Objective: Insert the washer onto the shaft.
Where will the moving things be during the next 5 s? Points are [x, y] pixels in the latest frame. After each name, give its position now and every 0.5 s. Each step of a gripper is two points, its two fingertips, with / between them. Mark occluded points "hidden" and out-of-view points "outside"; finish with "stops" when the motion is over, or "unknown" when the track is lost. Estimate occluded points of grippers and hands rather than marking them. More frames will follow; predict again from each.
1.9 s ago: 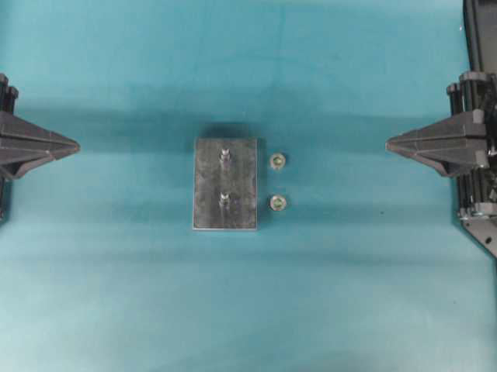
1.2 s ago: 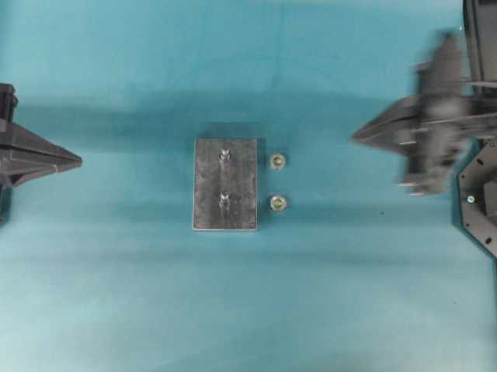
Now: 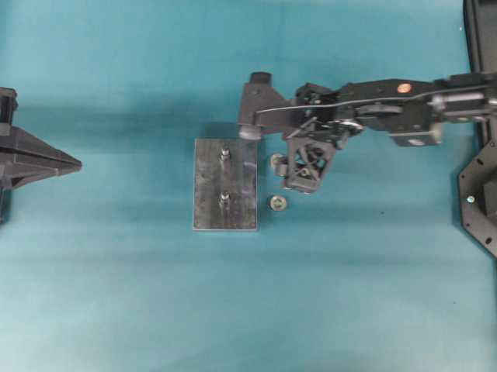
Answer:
robot's right gripper: [282, 169]/[288, 132] [277, 173]/[283, 137] [277, 171]/[282, 141] [276, 161]/[279, 146] [261, 144]/[264, 128] [232, 141]/[235, 125] [225, 152]/[227, 135] [226, 150]/[228, 134] [229, 150]/[231, 134] [227, 152]/[231, 131] [218, 151]/[224, 118]

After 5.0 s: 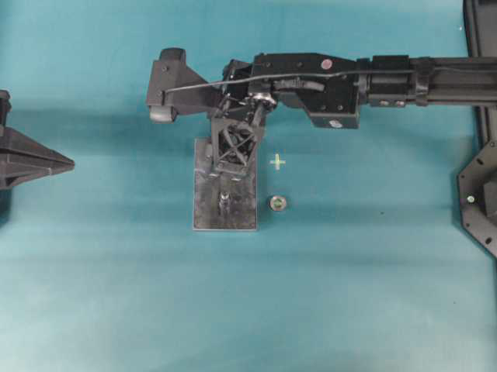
robot's right gripper: [218, 151]/[224, 118] [257, 162]/[261, 128] [282, 207]/[286, 170] [279, 217]/[282, 180] [275, 219]/[279, 185] [277, 206]/[279, 191] [275, 195]/[277, 179] [238, 191]/[240, 174] [224, 195]/[225, 178] stops

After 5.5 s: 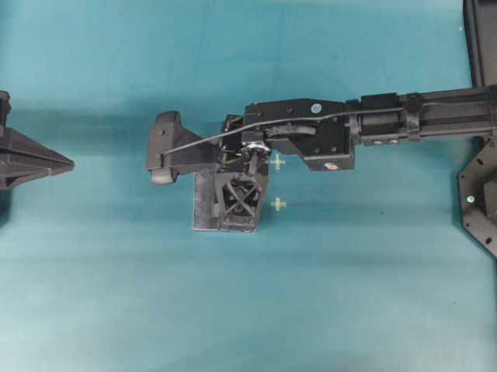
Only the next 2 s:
robot's right gripper: [227, 210]/[229, 170] [229, 192]/[231, 151] [250, 166]/[251, 157] [275, 156]/[275, 155] [295, 159]/[295, 157]

